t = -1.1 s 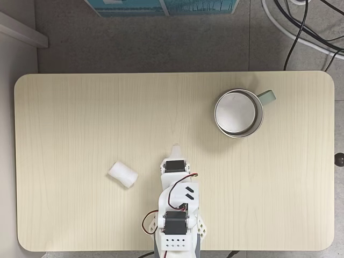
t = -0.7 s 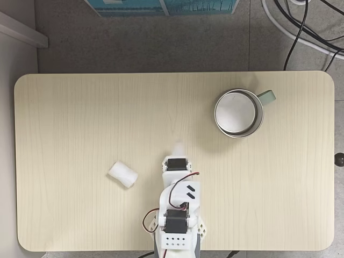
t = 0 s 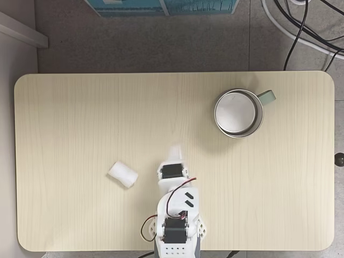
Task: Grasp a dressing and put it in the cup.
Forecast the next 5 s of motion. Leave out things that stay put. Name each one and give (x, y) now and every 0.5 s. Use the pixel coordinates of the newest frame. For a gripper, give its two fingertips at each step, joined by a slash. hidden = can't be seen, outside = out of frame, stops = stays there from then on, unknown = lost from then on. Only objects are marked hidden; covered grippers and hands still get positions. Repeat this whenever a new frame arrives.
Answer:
white rolled gauze dressing: (123, 174) (123, 174) hidden (123, 174) (121, 174) hidden (184, 135) (238, 114) (238, 113) (235, 114) (233, 115)
white robot gripper: (176, 143)/(174, 153) (142, 157)/(134, 173) (132, 168)/(118, 184) (130, 164)/(118, 182) (125, 170)/(117, 181) (141, 161)/(132, 173) (188, 128)/(179, 143) (244, 107)/(236, 120) (245, 101)/(238, 119) (242, 96)/(235, 121) (240, 92)/(233, 121)

